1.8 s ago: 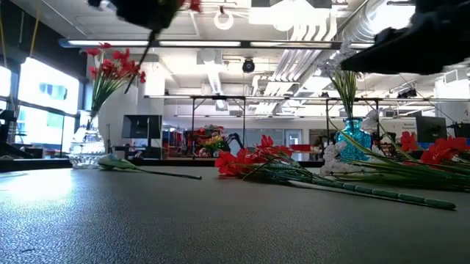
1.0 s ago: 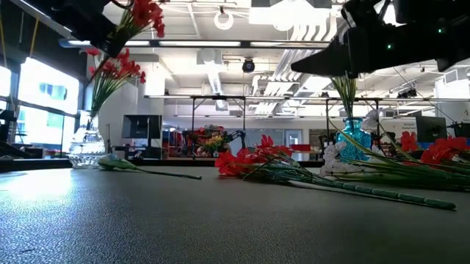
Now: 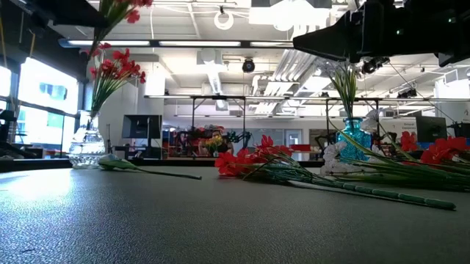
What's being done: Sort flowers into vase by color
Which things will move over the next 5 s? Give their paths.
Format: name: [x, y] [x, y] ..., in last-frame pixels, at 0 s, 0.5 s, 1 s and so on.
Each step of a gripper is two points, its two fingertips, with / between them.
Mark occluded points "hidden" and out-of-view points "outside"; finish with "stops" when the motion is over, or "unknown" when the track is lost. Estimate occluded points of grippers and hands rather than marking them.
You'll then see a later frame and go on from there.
red flower bunch: [117, 13] [127, 12] [136, 11] [124, 28] [113, 45] [102, 60] [96, 69] stops
left gripper: [105, 27]/[109, 24] [114, 29]/[120, 27] [123, 32]/[130, 29] [116, 48]/[123, 46] [108, 63]/[116, 62] [99, 73]/[109, 71] [87, 56]/[104, 54] [92, 30]/[111, 25] outside outside outside

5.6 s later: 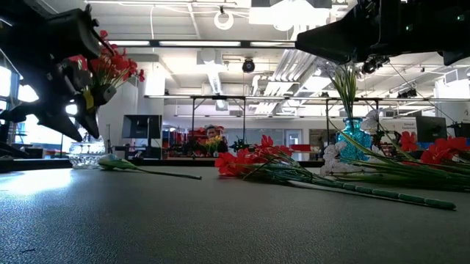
red flower bunch: [94, 70] [94, 70] [94, 70] [94, 70] [94, 70] [95, 71] [97, 72] [103, 74] [110, 75] stops
red flower bunch: [111, 78] [111, 78] [111, 78] [111, 78] [111, 78] [111, 78] [112, 78] [119, 77] [128, 76] stops
clear glass vase: [87, 144] [87, 144] [87, 144] [87, 144] [87, 144] [87, 144] [89, 144] [95, 144] [104, 144] stops
left gripper: [81, 141]/[98, 138] [72, 138]/[103, 134] [63, 122]/[94, 121] [65, 117]/[94, 120] [68, 127]/[95, 129] [73, 130]/[94, 131] [80, 129]/[94, 130] [93, 125]/[105, 125] [115, 119]/[126, 117] [126, 130]/[133, 125] [89, 141]/[107, 138]

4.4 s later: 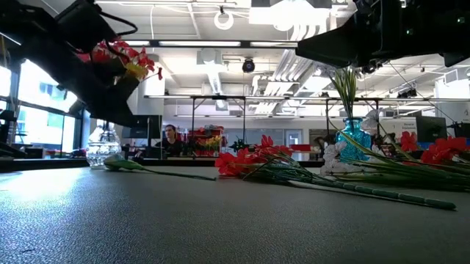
red flower bunch: [108, 75] [109, 74] [109, 74] [109, 74] [109, 74] [109, 74] [112, 73] [123, 60] [157, 59] [188, 73] [188, 81]
red flower bunch: [127, 76] [127, 76] [127, 76] [127, 76] [127, 76] [125, 77] [127, 76] [140, 62] [172, 61] [200, 77] [197, 84]
clear glass vase: [104, 144] [104, 144] [104, 144] [104, 144] [104, 144] [102, 144] [104, 144] [125, 134] [156, 128] [176, 138] [176, 146]
white tulip: [140, 167] [140, 167] [140, 167] [140, 167] [140, 167] [140, 167] [140, 167] [147, 168] stops
left gripper: [135, 127]/[140, 121] [87, 144]/[105, 141] [94, 128]/[114, 126] [88, 120]/[114, 121] [89, 126]/[115, 127] [93, 130]/[115, 131] [98, 129]/[118, 130] [124, 115]/[137, 113] [158, 111]/[169, 108] [181, 122]/[191, 120] [175, 133]/[191, 135]

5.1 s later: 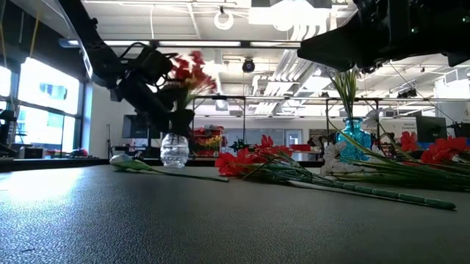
red flower bunch: [185, 81] [174, 79] stops
white tulip: [149, 168] [149, 168] [149, 168] [149, 168] [149, 168] [150, 168] [151, 169] [155, 169] [161, 169] [168, 169] [171, 168]
red flower bunch: [290, 172] [290, 172] [290, 172] [290, 172] [290, 172] [290, 172] [290, 172] [299, 172] [314, 172] [328, 172] [334, 172]
white flower bunch: [389, 167] [389, 167] [389, 167] [389, 167] [389, 167] [389, 167] [389, 167] [392, 167] [396, 167] [401, 167] [402, 167]
left gripper: [170, 134]/[189, 136] [157, 128]/[172, 131] [148, 100]/[165, 99] [138, 104]/[158, 92] [129, 108]/[151, 85] [126, 112]/[148, 85] [127, 116]/[149, 91] [127, 114]/[149, 89] [127, 108]/[148, 82] [127, 101]/[147, 75] [128, 97]/[148, 70]
right gripper: [297, 55]/[301, 43] [297, 55]/[301, 43] [297, 56]/[300, 44] [277, 73]/[277, 64] [256, 91]/[253, 84] [225, 122]/[221, 116] [189, 160]/[183, 156] [177, 175]/[170, 171] [181, 172]/[174, 168] [185, 170]/[178, 165] [191, 175]/[186, 171]

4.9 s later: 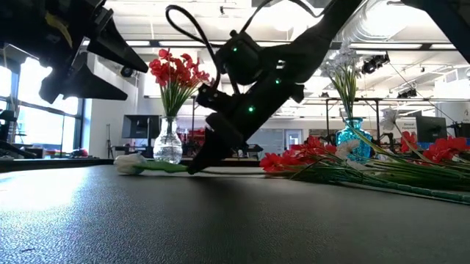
white tulip: [171, 168] [169, 169] [211, 82] [291, 39] [356, 4] [364, 7] [373, 9] [379, 11] [377, 10] [371, 8] [353, 12]
left gripper: [128, 98]/[148, 70] [128, 97]/[148, 70] [126, 68]/[140, 34] [213, 51]/[234, 30] [285, 34]/[310, 26] [299, 22]/[320, 17] [312, 10]/[330, 7] [323, 0]/[338, 0] [323, 0]/[338, 0] [323, 0]/[338, 0] [330, 13]/[346, 10]
right gripper: [192, 175]/[187, 171] [190, 177]/[185, 172] [216, 89]/[213, 86] [291, 40]/[288, 38] [353, 0]/[350, 0] [362, 0]/[359, 0] [370, 0]/[367, 0] [377, 0]/[374, 0] [375, 0]/[372, 0] [370, 0]/[366, 0] [354, 3]/[351, 1]

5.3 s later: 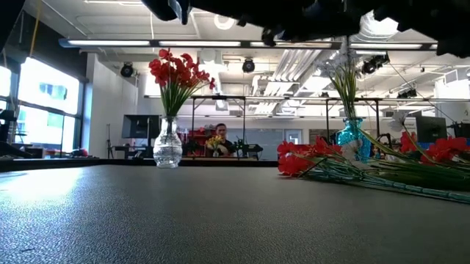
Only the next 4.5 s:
white tulip: [347, 18] [326, 44] [340, 34] [354, 24] [369, 15] [369, 28] [360, 50] [353, 67] [342, 75] [336, 79]
left gripper: [339, 33]/[358, 26] [316, 56]/[336, 53] [314, 60]/[335, 39] [312, 64]/[333, 24] [311, 68]/[332, 10] [315, 68]/[335, 7] [316, 67]/[336, 6] [316, 67]/[336, 6] [314, 70]/[334, 8] [274, 92]/[298, 29]
right gripper: [347, 7]/[344, 3] [328, 31]/[323, 26] [340, 25]/[337, 21] [352, 20]/[351, 15] [364, 14]/[364, 9] [363, 42]/[362, 38] [356, 67]/[354, 63] [364, 75]/[354, 70] [370, 75]/[358, 66] [388, 85]/[358, 81]

